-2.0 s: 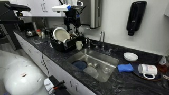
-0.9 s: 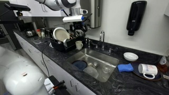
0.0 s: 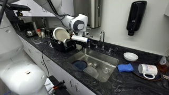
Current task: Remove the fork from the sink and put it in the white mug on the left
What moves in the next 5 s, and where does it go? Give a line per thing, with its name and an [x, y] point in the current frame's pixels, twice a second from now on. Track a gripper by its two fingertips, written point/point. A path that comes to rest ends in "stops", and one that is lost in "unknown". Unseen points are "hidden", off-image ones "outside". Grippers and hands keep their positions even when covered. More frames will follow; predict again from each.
gripper: [82, 50]/[75, 48] [81, 51]/[74, 49] [81, 51]/[74, 49] [81, 52]/[74, 49] [81, 54]/[74, 52] [80, 57]/[74, 56] [82, 63]/[75, 63] [84, 67]/[78, 67] [83, 66]/[77, 66] stops

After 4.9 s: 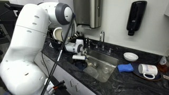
metal fork: [79, 67] [79, 67] [79, 67] [79, 67] [78, 67] [80, 66] [82, 62] [82, 60] [83, 59] [85, 53] [87, 49]
gripper: [83, 66]/[76, 65] [82, 66]/[77, 66] [80, 67]/[79, 67] [80, 67]/[79, 67] [79, 67]/[78, 67] [81, 65]/[80, 65] [83, 61]/[82, 61] [84, 59]/[83, 59] [84, 58]/[83, 58] [88, 54]/[87, 54] [88, 47]/[87, 48]

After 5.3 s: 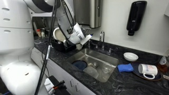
gripper: [87, 44]/[86, 45] [86, 44]/[85, 45] [86, 44]/[85, 44] [81, 41]/[80, 42] [79, 38]/[78, 38] [81, 36]/[80, 37] [81, 36]/[80, 36] [78, 35]/[78, 36] [78, 38]/[77, 38] [80, 38]/[76, 39] [80, 38]/[75, 39]

